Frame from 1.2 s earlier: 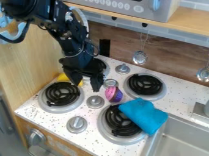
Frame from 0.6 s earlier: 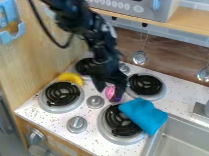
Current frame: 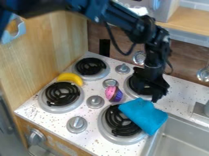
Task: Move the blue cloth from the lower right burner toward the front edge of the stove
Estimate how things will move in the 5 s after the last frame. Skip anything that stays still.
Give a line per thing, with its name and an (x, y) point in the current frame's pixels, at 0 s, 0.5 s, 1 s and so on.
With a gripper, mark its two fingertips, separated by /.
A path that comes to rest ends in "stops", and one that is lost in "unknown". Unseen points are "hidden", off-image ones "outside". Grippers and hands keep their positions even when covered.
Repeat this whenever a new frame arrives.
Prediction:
blue cloth: (144, 115) (144, 115) (144, 116) (142, 119) (139, 127) (135, 140) (132, 144) (134, 143) (135, 142) (141, 135) (143, 132)
black robot gripper: (138, 93)/(154, 102) (142, 96)/(158, 108) (142, 103)/(155, 117) (138, 110)/(152, 125) (136, 119)/(150, 134) (133, 133)/(147, 150) (130, 137)/(145, 155) (136, 135)/(150, 155) (133, 131)/(146, 149) (138, 116)/(152, 132) (130, 100)/(144, 113)

